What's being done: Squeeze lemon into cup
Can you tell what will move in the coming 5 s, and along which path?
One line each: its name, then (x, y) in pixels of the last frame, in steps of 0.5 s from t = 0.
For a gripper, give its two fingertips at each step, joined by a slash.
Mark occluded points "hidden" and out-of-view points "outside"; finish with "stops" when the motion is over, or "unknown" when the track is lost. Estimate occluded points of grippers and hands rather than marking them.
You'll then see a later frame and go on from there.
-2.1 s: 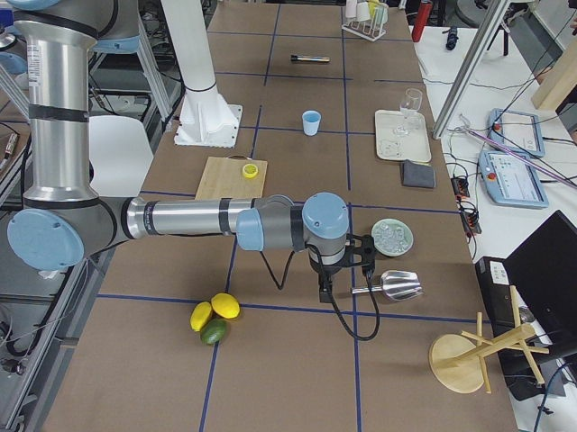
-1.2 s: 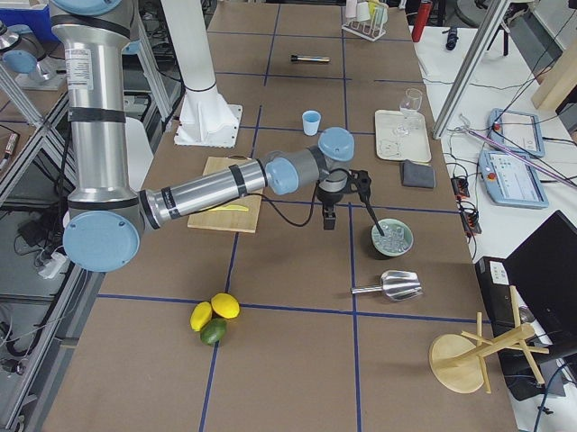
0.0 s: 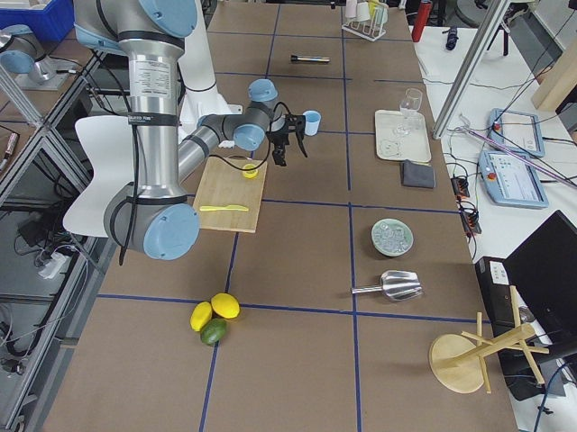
robot's right gripper: (276, 145)/(273, 164) (262, 149)/(259, 167) (260, 155)/(257, 172) (258, 159)/(255, 177) (257, 160)/(254, 177) (256, 161)/(253, 178) stops

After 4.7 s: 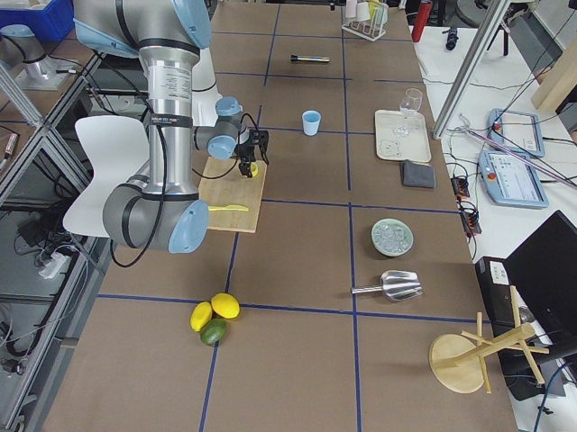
lemon slice: (253, 168) (254, 168) (255, 167) (257, 164) (266, 154) (275, 144) (287, 133) (302, 119) (316, 106) stops
lemon slice: (251, 171) (251, 170) (252, 170) (254, 170) (260, 171) (267, 172) stops
robot's right gripper: (253, 162)/(250, 177) (253, 164)/(251, 176) (254, 164)/(252, 175) (255, 161)/(253, 173) (258, 158)/(256, 170) (271, 149)/(268, 160) (283, 124)/(279, 135) (300, 109)/(297, 119) (317, 102)/(314, 111) (317, 104)/(314, 113) (314, 105)/(311, 114)

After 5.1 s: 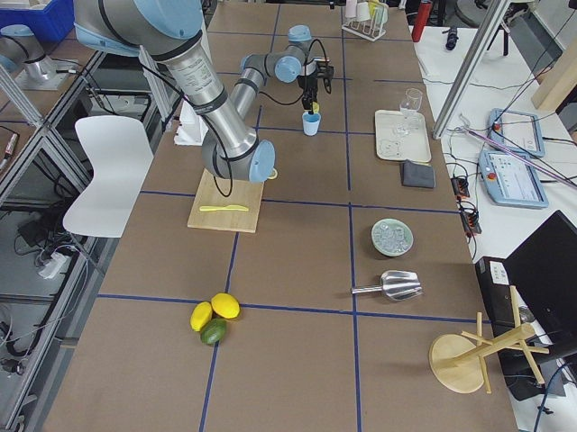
steel muddler with black tip: (310, 59) (310, 59) hidden hidden hidden (310, 59) (310, 59) (310, 60) (310, 60) (320, 57) (332, 53)
robot's left gripper: (336, 2)/(332, 8) (336, 2)/(332, 8) (334, 12)/(331, 19) (326, 25)/(325, 32) (321, 33)/(321, 41) (316, 44)/(316, 53) (317, 50)/(317, 59) (315, 54)/(314, 64) (314, 59)/(314, 63) (314, 58)/(314, 61) (324, 54)/(324, 57)
robot's right gripper: (314, 105)/(311, 114) (314, 103)/(310, 116) (317, 105)/(314, 120) (330, 120)/(331, 136) (344, 143)/(349, 163) (345, 162)/(352, 185) stops

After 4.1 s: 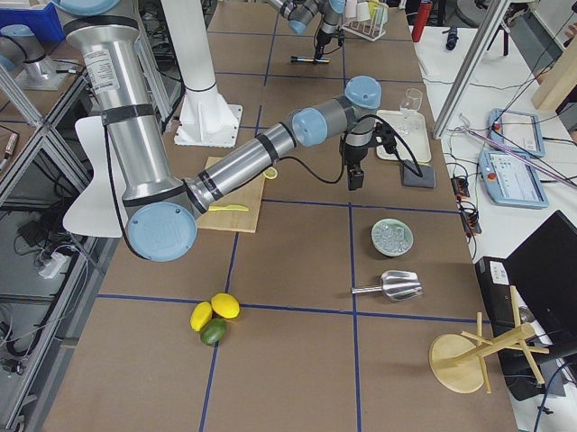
steel muddler with black tip: (310, 60) (322, 56) (334, 52) (346, 48) (353, 44) (354, 42) (346, 53) (337, 67) (328, 78) (321, 88) (319, 95)
robot's left gripper: (314, 59)/(314, 63) (315, 57)/(315, 60) (329, 52)/(328, 55) (351, 45)/(350, 49) (359, 39)/(358, 42) (362, 35)/(361, 38) (347, 50)/(345, 53) (337, 67)/(334, 70) (332, 78)/(329, 81) (324, 85)/(321, 89) (323, 90)/(320, 93)
robot's right gripper: (345, 165)/(352, 189) (345, 165)/(352, 188) (345, 164)/(352, 188) (345, 165)/(351, 188) (345, 166)/(350, 190) (343, 179)/(347, 204) (341, 190)/(344, 216) (338, 197)/(339, 223) stops

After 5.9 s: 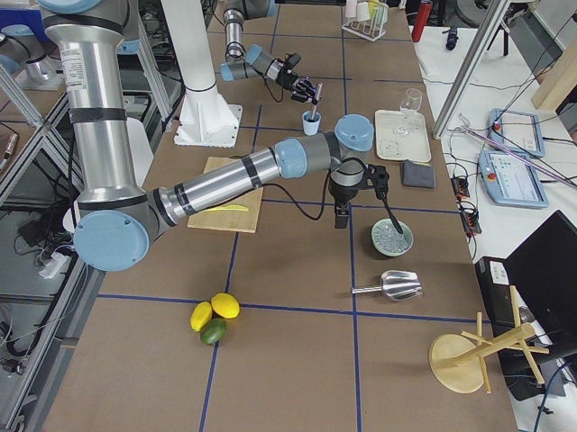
steel muddler with black tip: (316, 105) (317, 99) (320, 91) (333, 69) (346, 48) (357, 28) (341, 27) (326, 26) (318, 30) (314, 37) (311, 45)
robot's left gripper: (319, 99)/(316, 103) (318, 99)/(316, 103) (324, 86)/(321, 89) (331, 63)/(328, 66) (347, 43)/(343, 46) (363, 24)/(358, 26) (351, 17)/(348, 19) (333, 22)/(331, 24) (320, 27)/(319, 30) (314, 35)/(314, 38) (316, 48)/(316, 51)
robot's right gripper: (337, 200)/(338, 226) (338, 200)/(339, 226) (339, 199)/(339, 225) (339, 199)/(340, 225) (339, 199)/(340, 225) (340, 198)/(341, 224) (341, 197)/(342, 223) (339, 199)/(340, 225) (334, 205)/(335, 232) (323, 221)/(326, 249) (319, 241)/(323, 270)

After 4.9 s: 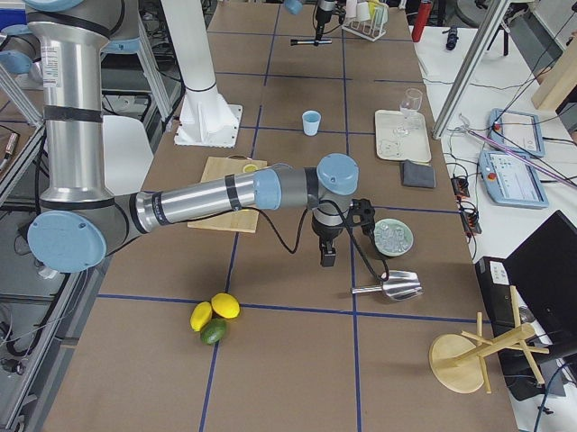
steel muddler with black tip: (311, 42) (310, 58) (311, 62) (312, 65) stops
robot's left gripper: (316, 46)/(316, 49) (314, 58)/(314, 61) (316, 65)/(315, 68) (316, 66)/(315, 69) (317, 66)/(316, 71) (320, 61)/(319, 70) (339, 39)/(339, 47) (355, 6)/(352, 15) outside/(342, 1) outside outside
robot's right gripper: (320, 239)/(323, 268) (318, 247)/(321, 277) (319, 246)/(322, 276) (321, 245)/(324, 275) (321, 245)/(324, 275) (322, 244)/(325, 274) (324, 243)/(328, 272) (323, 248)/(326, 278) (323, 267)/(325, 299) (328, 280)/(330, 312) (336, 273)/(338, 305)

